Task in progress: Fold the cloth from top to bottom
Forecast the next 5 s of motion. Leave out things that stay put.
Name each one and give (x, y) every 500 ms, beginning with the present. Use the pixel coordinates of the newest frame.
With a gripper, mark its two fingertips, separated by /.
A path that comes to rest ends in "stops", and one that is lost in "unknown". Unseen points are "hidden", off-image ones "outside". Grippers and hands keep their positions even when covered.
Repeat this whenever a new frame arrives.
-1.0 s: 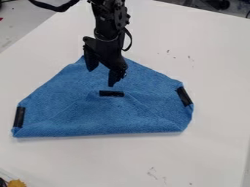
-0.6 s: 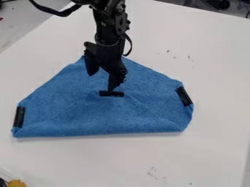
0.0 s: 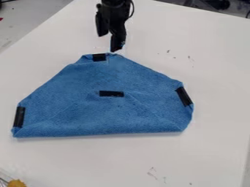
black robot gripper: (101, 36)/(114, 51) (92, 41)/(105, 55) (91, 49)/(102, 59) (95, 53)/(101, 58) (96, 55)/(100, 58) (95, 53)/(102, 60) (93, 51)/(104, 61) (96, 53)/(105, 60) (101, 56)/(104, 58) (103, 65)/(106, 67) (104, 74)/(108, 76)

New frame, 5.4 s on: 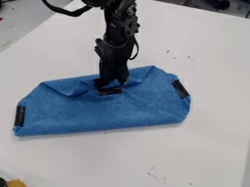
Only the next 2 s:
black robot gripper: (106, 81)/(109, 83) (107, 76)/(110, 77) (108, 70)/(111, 72) (112, 78)/(116, 80) (110, 82)/(123, 93)

